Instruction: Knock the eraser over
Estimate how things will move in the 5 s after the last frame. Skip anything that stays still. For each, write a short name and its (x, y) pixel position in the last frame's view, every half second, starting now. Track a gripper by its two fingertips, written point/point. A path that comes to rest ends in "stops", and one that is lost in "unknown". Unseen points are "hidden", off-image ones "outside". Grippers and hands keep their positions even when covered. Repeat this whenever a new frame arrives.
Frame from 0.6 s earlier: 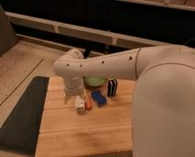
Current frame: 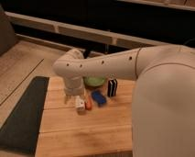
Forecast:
robot's right gripper: (68, 103)/(87, 101) (68, 103)/(87, 101) (68, 103)/(87, 101) (68, 103)/(87, 100) (68, 105)/(86, 102) (81, 104)/(98, 102) (83, 103)/(100, 102) (90, 109)/(107, 106) (98, 101)/(113, 97) (101, 96)/(116, 91) (105, 90)/(117, 82)

